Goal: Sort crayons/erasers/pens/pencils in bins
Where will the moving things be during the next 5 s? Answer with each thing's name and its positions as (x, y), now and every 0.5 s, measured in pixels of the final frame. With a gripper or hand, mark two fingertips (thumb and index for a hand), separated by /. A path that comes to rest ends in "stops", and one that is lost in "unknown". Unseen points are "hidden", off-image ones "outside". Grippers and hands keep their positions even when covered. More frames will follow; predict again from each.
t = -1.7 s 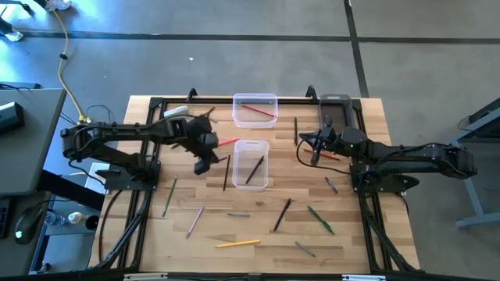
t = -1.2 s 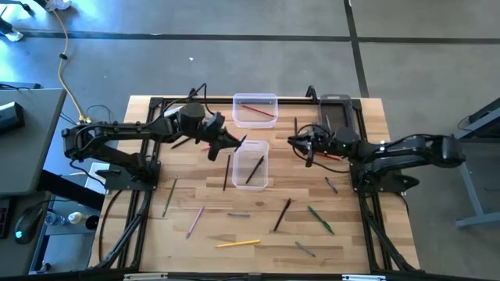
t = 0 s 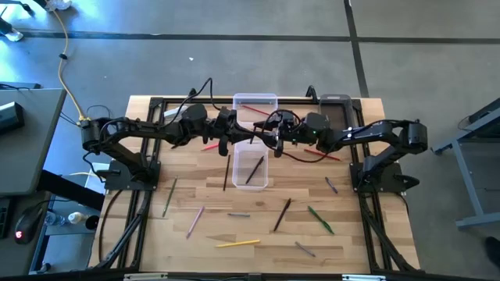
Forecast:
dark blue crayon: (253, 135) (258, 131) (263, 126) (266, 123) hidden hidden hidden hidden (339, 112) stops
robot's left gripper: (254, 134)/(254, 135) (257, 135)/(257, 135) (257, 133)/(256, 136) (252, 128)/(252, 131) (250, 128)/(250, 130) (250, 128)/(250, 130) (250, 129)/(250, 131) (250, 131)/(250, 132) (250, 136)/(249, 138) (247, 150)/(246, 152) (242, 146)/(242, 146)
robot's right gripper: (253, 131)/(254, 124) (254, 130)/(254, 127) (254, 127)/(254, 127) (282, 111)/(282, 110) (330, 103)/(331, 103) (328, 109)/(328, 108) (325, 108)/(329, 107) (316, 105)/(316, 105) (297, 131)/(297, 131) (297, 147)/(297, 147) (310, 151)/(312, 147)

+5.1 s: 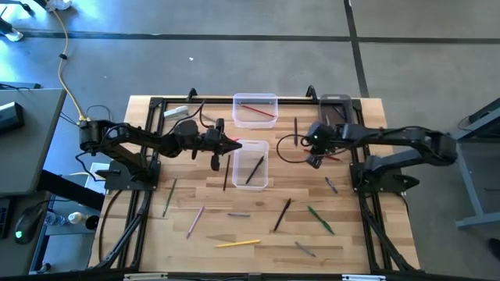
red pencil: (322, 155) (322, 155) (322, 157) (305, 141) (286, 126) (261, 113) (255, 112) (254, 113) (253, 114) stops
robot's left gripper: (242, 146)/(242, 146) (242, 146)/(242, 146) (242, 146)/(242, 146) (236, 137)/(236, 137) (236, 136)/(236, 136) (236, 136)/(236, 136) (236, 136)/(236, 137) (236, 137)/(236, 137) (236, 138)/(236, 138) (227, 133)/(227, 133) (200, 134)/(200, 134)
robot's right gripper: (310, 152)/(313, 148) (313, 155)/(315, 151) (314, 155)/(314, 154) (303, 148)/(303, 147) (278, 116)/(278, 116) (253, 94)/(253, 93) (250, 107)/(250, 107) (249, 106)/(250, 103) (248, 100)/(248, 99) (280, 117)/(280, 117) (293, 130)/(293, 130)

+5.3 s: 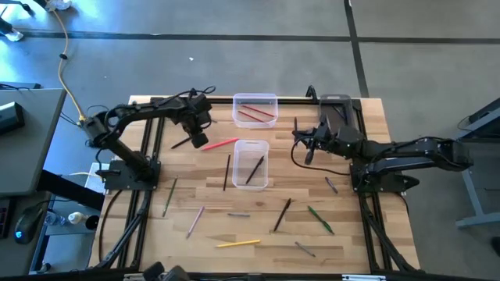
black pen: (185, 140) (185, 140) (188, 142) (202, 147) (217, 153) (246, 160) (254, 164) (252, 162) (254, 164) stops
robot's left gripper: (196, 132)/(197, 133) (195, 131)/(198, 136) (196, 136)/(197, 137) (202, 131)/(202, 131) (223, 139)/(223, 139) (253, 148)/(253, 148) (261, 152)/(261, 153) (259, 151)/(260, 152) (257, 147)/(259, 150) (247, 150)/(247, 151) (222, 145)/(222, 145)

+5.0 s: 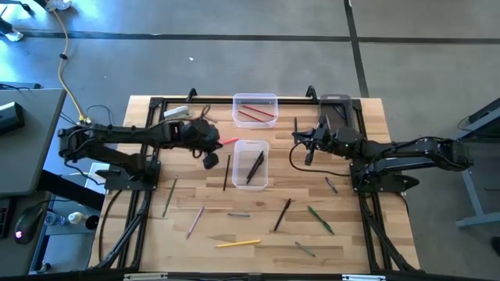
pinkish-red pen: (220, 144) (220, 144) (220, 144) (220, 144) (219, 140) (221, 125) (225, 118) (224, 119) (224, 120) (222, 126) (219, 135)
gray crayon: (209, 119) (209, 119) (209, 119) (209, 119) (209, 119) hidden (209, 119) (209, 119) (209, 119) (205, 122) (195, 131)
hand on the left: outside outside outside outside outside outside outside outside outside (167, 269)/(171, 254) (168, 278)/(171, 266)
robot's left gripper: (222, 145)/(222, 145) (208, 144)/(208, 144) (207, 147)/(208, 151) (206, 151)/(206, 153) (204, 145)/(204, 145) (209, 123)/(209, 123) (215, 117)/(215, 117) (223, 110)/(223, 110) (225, 113)/(225, 113) (221, 122)/(221, 122) (218, 133)/(218, 133)

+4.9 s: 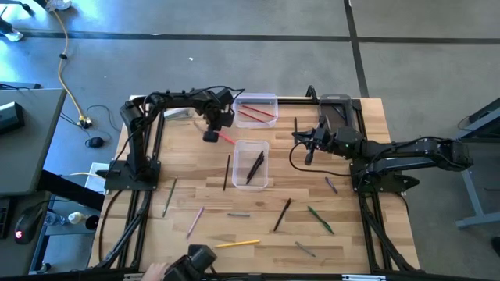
pinkish-red pen: (220, 134) (217, 137) (217, 137) (217, 137) (218, 137) (218, 135) (219, 133) (223, 122) (239, 106) (259, 102) (258, 103)
gray crayon: (199, 127) (184, 140) (172, 150) (165, 157) stops
hand on the left: (169, 276)/(172, 263) (165, 279)/(168, 272) outside outside outside outside outside outside (173, 273)/(174, 263) (194, 257)/(202, 242) (197, 251)/(208, 236)
robot's left gripper: (219, 130)/(219, 130) (213, 131)/(213, 131) (200, 128)/(200, 132) (200, 130)/(200, 134) (203, 132)/(202, 135) (204, 134)/(203, 136) (202, 133)/(202, 133) (203, 124)/(203, 124) (221, 103)/(221, 103) (241, 96)/(241, 96) (242, 95)/(242, 96)

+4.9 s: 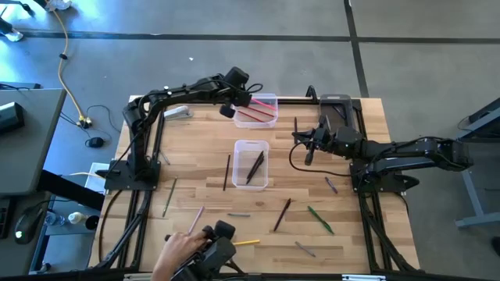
pinkish-red pen: (259, 103) (258, 105) (257, 108) (254, 115) stops
hand on the left: (197, 251)/(208, 236) (197, 251)/(208, 236) (200, 251)/(212, 235) (198, 252)/(210, 237) (197, 262)/(207, 249) (192, 273)/(197, 262) (190, 279)/(191, 270) outside outside outside outside
robot's left gripper: (241, 95)/(241, 95) (241, 97)/(241, 97) (244, 97)/(243, 99) (244, 89)/(243, 93) (247, 95)/(247, 95) (239, 104)/(239, 104) (235, 113)/(235, 113) (230, 118)/(230, 118) stops
robot's right gripper: (292, 134)/(292, 134) (292, 133)/(292, 133) (292, 133)/(292, 133) (292, 134)/(292, 134) (292, 134)/(292, 134) (292, 134)/(292, 134) (292, 134)/(292, 134) (291, 137)/(291, 137) (296, 147)/(297, 145) (306, 163)/(312, 158) (312, 164)/(319, 160)

